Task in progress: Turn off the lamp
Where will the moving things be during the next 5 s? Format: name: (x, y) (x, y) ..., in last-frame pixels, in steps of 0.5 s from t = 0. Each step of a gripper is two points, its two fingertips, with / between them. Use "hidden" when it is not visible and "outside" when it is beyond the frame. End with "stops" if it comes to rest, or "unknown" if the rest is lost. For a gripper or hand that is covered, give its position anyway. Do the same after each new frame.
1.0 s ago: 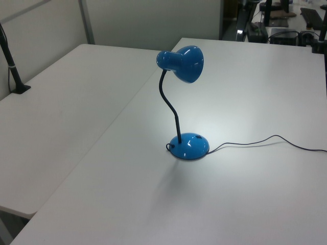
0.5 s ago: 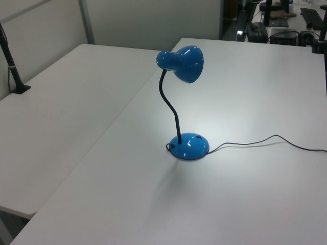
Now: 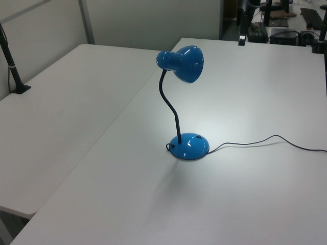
gripper: (242, 37)/(241, 46) (238, 61)/(239, 70) (212, 105)/(212, 105) (201, 123)/(201, 123) (201, 134)/(201, 134) (197, 136)/(197, 136) (197, 136)/(197, 136) (198, 136)/(197, 136) (205, 136)/(205, 136) (219, 136)/(219, 136) (249, 87)/(247, 92)

